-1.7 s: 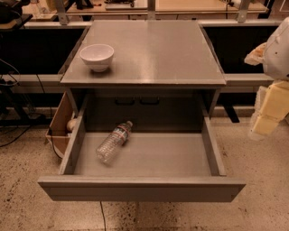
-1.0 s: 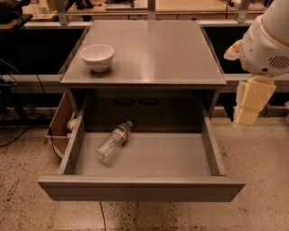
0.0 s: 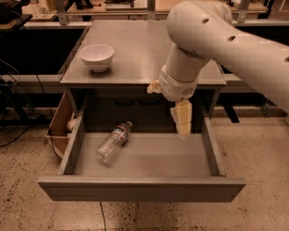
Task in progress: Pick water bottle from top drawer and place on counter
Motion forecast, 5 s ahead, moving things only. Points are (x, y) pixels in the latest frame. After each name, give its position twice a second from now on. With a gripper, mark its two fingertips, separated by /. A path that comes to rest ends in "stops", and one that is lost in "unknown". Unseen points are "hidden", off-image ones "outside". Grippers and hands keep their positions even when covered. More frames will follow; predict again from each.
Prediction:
clear plastic water bottle: (114, 142) (114, 142) (114, 142) (114, 142) (114, 142) (115, 143) (116, 145) (116, 143) (120, 141) (128, 140) (140, 138)
robot gripper with yellow fingers: (148, 91)/(184, 137) (140, 103)/(179, 146) (131, 109)/(170, 148) (118, 113)/(157, 148) (108, 117)/(144, 151) (103, 124)/(136, 154) (104, 133)/(128, 156) (105, 139)/(121, 156) (109, 137)/(121, 153) (117, 135)/(128, 152) (130, 133)/(140, 151)

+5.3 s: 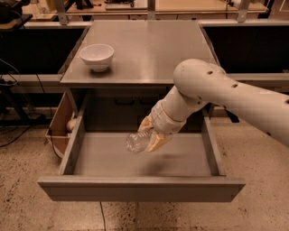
clear plastic water bottle: (148, 137) (148, 122) (140, 117) (140, 91) (140, 66) (143, 49) (150, 50) (162, 53) (168, 59) (169, 60) (169, 62)
robot gripper with yellow fingers: (139, 132)/(148, 151) (138, 117)/(147, 138) (130, 112)/(140, 133) (128, 86)/(139, 108) (127, 59)/(138, 84) (129, 42)/(140, 67) (138, 43)/(148, 68) (152, 46)/(160, 68) (159, 51)/(165, 71) (161, 53)/(165, 73) (160, 54)/(165, 76)

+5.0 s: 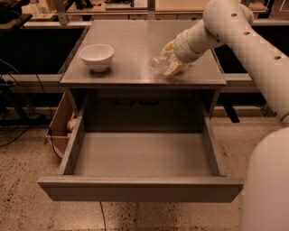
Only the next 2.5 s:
clear plastic water bottle: (169, 62) (170, 66) (173, 70) (175, 72) stops
robot gripper with yellow fingers: (160, 54)/(165, 76) (158, 41)/(171, 84) (159, 28)/(175, 82) (164, 18)/(177, 76) (172, 13)/(183, 74) (178, 9)/(187, 72)

